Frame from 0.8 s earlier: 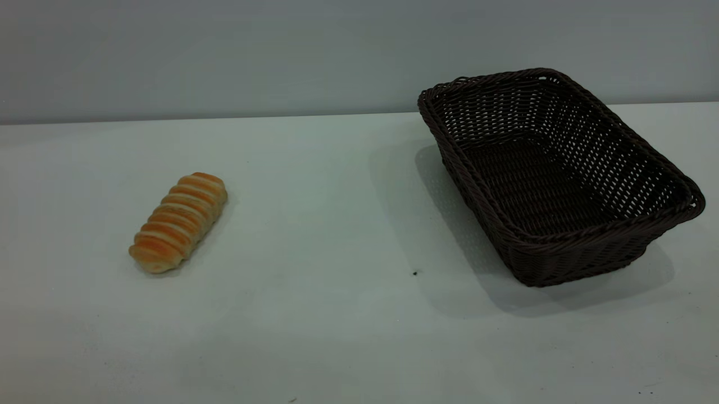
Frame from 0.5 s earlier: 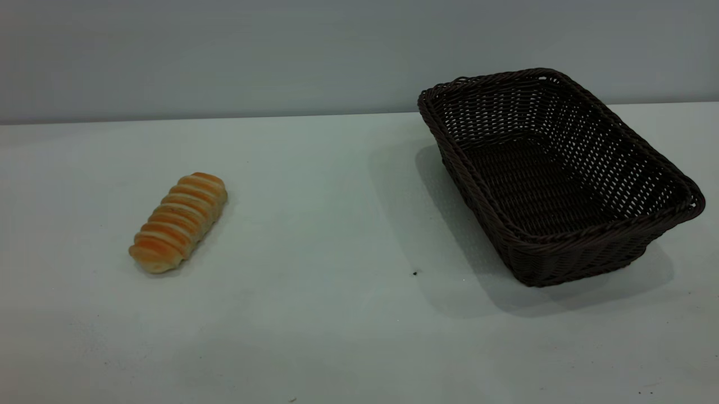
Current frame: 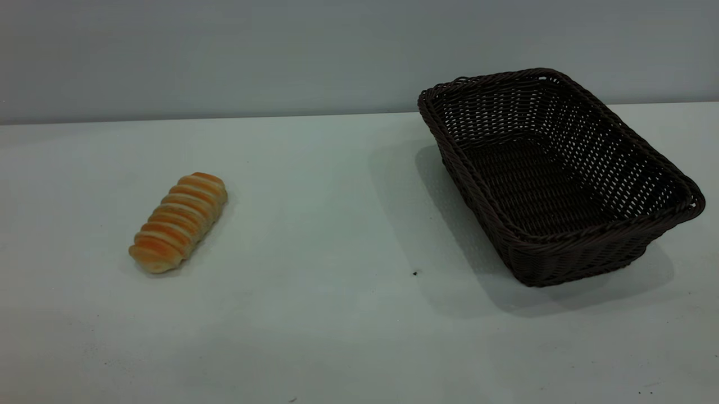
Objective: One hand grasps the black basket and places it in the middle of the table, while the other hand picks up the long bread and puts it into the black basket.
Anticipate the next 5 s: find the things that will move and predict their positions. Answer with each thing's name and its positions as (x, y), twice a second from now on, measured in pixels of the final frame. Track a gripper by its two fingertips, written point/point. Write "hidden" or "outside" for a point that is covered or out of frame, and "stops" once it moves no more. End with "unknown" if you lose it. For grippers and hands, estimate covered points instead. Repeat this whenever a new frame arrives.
black wicker basket: (557, 177) (557, 177) (557, 177) (557, 177) (557, 177) (555, 177) (537, 175) (499, 164) (399, 172) (391, 200) (397, 206)
robot's left gripper: outside outside outside outside outside outside outside outside outside outside (23, 137)/(79, 129)
robot's right gripper: outside outside outside outside (612, 160)/(665, 211) (552, 216)/(589, 268) (576, 234)/(601, 277) (565, 229)/(570, 237) (509, 188)/(516, 191) (505, 208)/(512, 210) (502, 142)/(538, 148)

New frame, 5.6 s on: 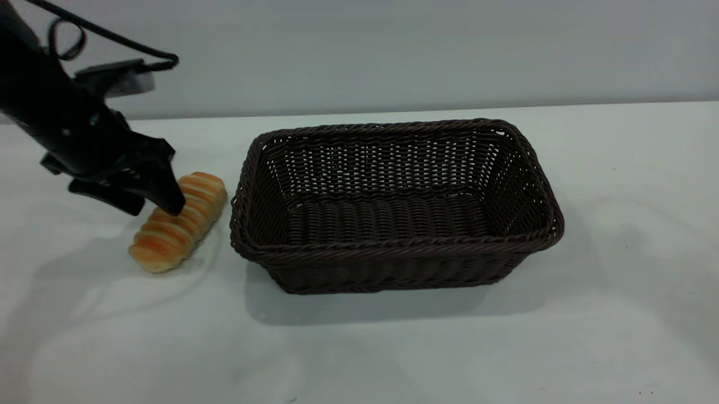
long ridged bread: (179, 222) (231, 174) (283, 126) (365, 132) (399, 213) (404, 221) stops
robot's left gripper: (140, 207)/(178, 207) (172, 224)/(203, 227) (176, 108)/(183, 108) (361, 129)/(368, 131) (371, 171)/(399, 196) outside outside outside outside outside outside

